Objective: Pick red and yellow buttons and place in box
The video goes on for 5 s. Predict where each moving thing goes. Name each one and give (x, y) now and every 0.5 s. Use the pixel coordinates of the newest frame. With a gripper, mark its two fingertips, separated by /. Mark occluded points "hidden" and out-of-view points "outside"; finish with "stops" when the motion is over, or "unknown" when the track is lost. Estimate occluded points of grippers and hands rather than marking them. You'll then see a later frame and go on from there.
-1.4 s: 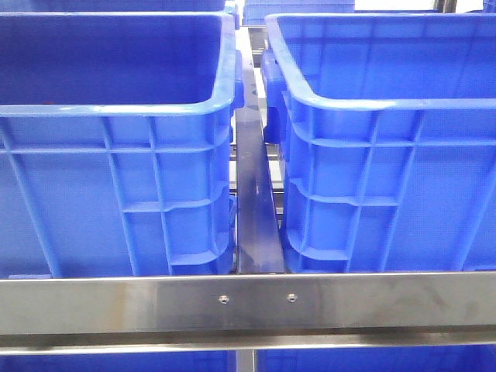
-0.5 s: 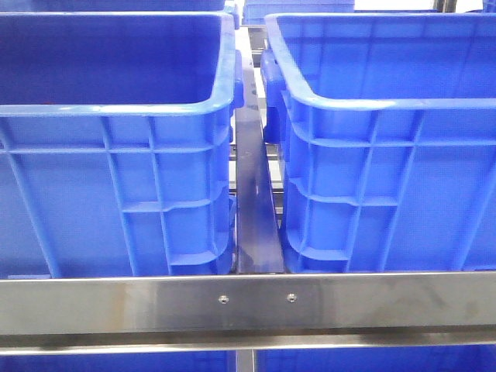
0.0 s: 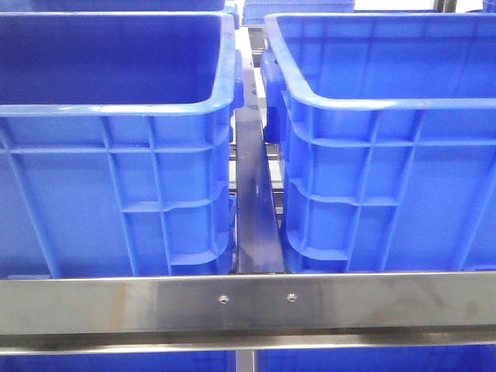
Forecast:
red push button: (47, 124) hidden hidden hidden hidden hidden (98, 2) (166, 1) (239, 0) (247, 0) (247, 0)
left gripper: outside outside outside (0, 129)/(53, 118) (9, 137)/(48, 128) (26, 126)/(53, 119) (73, 38)/(91, 34) outside outside outside outside

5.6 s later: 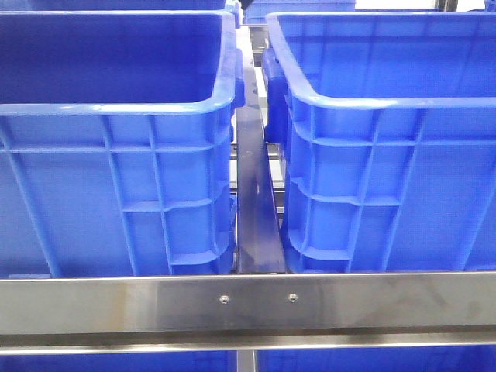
red push button: (247, 0) (247, 0) (247, 0) (247, 0) (248, 0) (248, 0) hidden (350, 2) (375, 29) (401, 57) (400, 88)
right gripper: outside outside outside outside outside outside outside outside outside (392, 40)/(414, 46) (383, 60)/(401, 66)

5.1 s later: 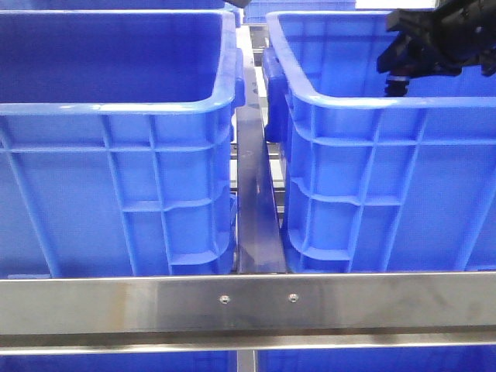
red push button: (397, 95) (394, 110) (398, 113) stops
left gripper: (246, 4)/(254, 0) (246, 4)/(254, 0) (246, 4)/(254, 0) (246, 4)/(254, 0) (246, 4)/(254, 0) (246, 4)/(254, 0) outside outside outside (48, 18)/(106, 2) (63, 64)/(123, 51)
right gripper: (380, 67)/(397, 73) (377, 82)/(393, 88) (370, 77)/(410, 87) (391, 13)/(421, 25) outside outside outside outside outside outside outside

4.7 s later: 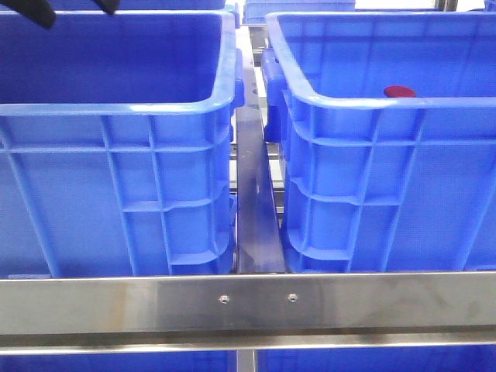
yellow push button: hidden hidden hidden hidden (150, 17) (185, 12) (230, 7) (274, 1) (283, 0) stops
left gripper: (51, 25)/(113, 12) (71, 90)/(130, 77) (89, 143)/(140, 131) (96, 138)/(129, 131) (122, 43)/(151, 32) (166, 15)/(192, 5) (212, 10)/(236, 3) (259, 4)/(280, 0) (268, 3)/(289, 0) (268, 2)/(289, 0) outside

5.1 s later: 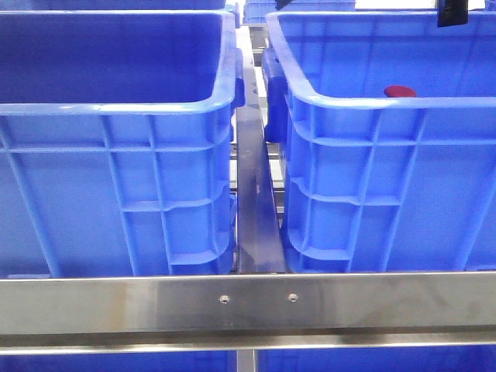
yellow push button: (285, 0) (345, 8) (404, 16) (439, 21) hidden (489, 81) (483, 97) (477, 112) stops
right gripper: outside outside outside (449, 0)/(468, 5) outside (477, 55)/(493, 61) (465, 73)/(484, 79) (453, 91)/(476, 96) (460, 69)/(493, 78) outside outside

